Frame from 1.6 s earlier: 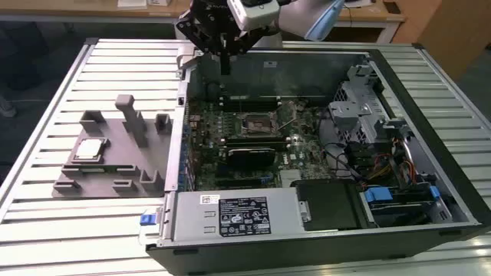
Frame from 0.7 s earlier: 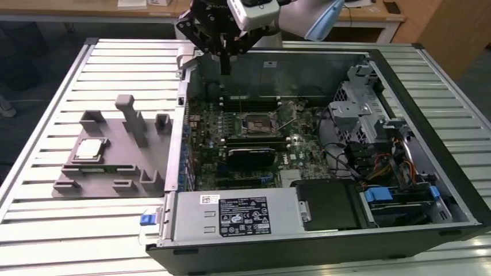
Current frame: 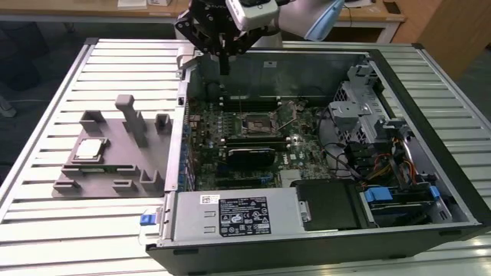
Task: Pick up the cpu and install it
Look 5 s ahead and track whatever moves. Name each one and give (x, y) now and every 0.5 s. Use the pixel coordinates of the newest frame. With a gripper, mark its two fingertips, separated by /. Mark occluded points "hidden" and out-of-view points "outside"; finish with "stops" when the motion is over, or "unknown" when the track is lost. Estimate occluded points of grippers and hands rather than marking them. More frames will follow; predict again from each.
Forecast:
gripper: (226, 78)/(225, 78) (224, 78)/(223, 78) (221, 78)/(220, 78) (218, 78)/(218, 78) (216, 78)/(215, 78) (213, 78)/(213, 78) (211, 78)/(210, 78) (208, 78)/(208, 78) (206, 78)/(205, 78) (203, 78)/(203, 78) (200, 78)/(200, 78)

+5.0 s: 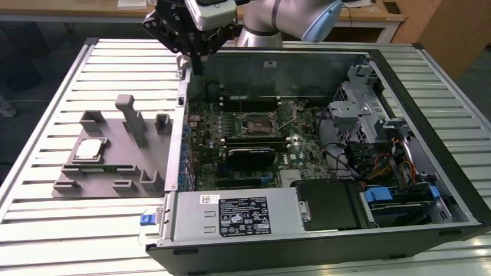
gripper: (200, 78)/(200, 78) (197, 78)/(197, 78) (194, 78)/(194, 78) (189, 78)/(189, 78) (186, 78)/(185, 78) (183, 78)/(182, 78) (180, 78)/(179, 78) (177, 78)/(176, 78) (174, 78)/(174, 78) (172, 78)/(171, 78) (169, 78)/(168, 78)

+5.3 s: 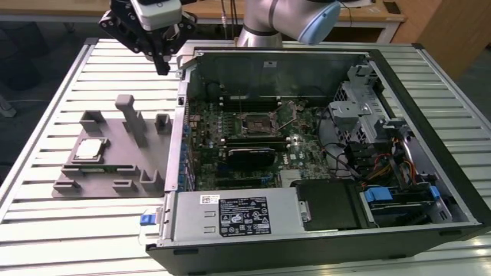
gripper: (167, 78)/(167, 78) (163, 78)/(163, 78) (159, 78)/(159, 78) (156, 78)/(156, 78) (154, 78)/(153, 78) (151, 78)/(151, 78) (148, 78)/(148, 78) (146, 78)/(145, 78) (142, 78)/(142, 78) (139, 79)/(138, 79) (135, 79)/(135, 79)

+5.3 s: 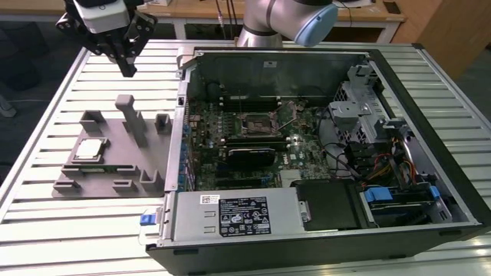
gripper: (134, 80)/(133, 80) (131, 81)/(131, 81) (129, 82)/(128, 82) (127, 83)/(126, 82) (124, 83)/(124, 83) (122, 85)/(121, 85) (119, 86)/(119, 86) (117, 87)/(116, 87) (115, 88)/(114, 88) (112, 89)/(112, 89) (110, 91)/(110, 91)

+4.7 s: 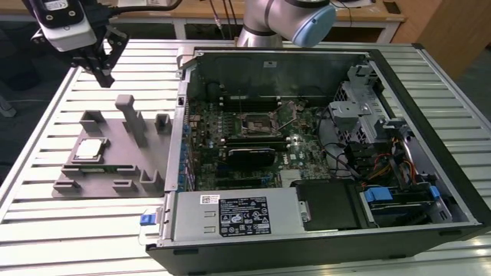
gripper: (112, 90)/(111, 90) (109, 91)/(109, 91) (107, 92)/(107, 92) (105, 93)/(105, 93) (103, 94)/(103, 94) (101, 95)/(100, 95) (99, 97)/(98, 97) (97, 99)/(97, 99) (96, 101)/(96, 101) (94, 103)/(94, 103) (93, 106)/(92, 106)

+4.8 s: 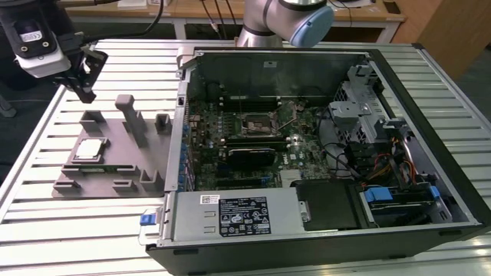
gripper: (93, 105)/(93, 105) (92, 107)/(91, 107) (90, 109)/(90, 109) (89, 111)/(88, 111) (88, 112)/(88, 112) (88, 112)/(87, 112) (87, 112)/(87, 112) (86, 113)/(85, 113) (84, 113)/(84, 113) (82, 115)/(82, 115) (81, 116)/(81, 116)

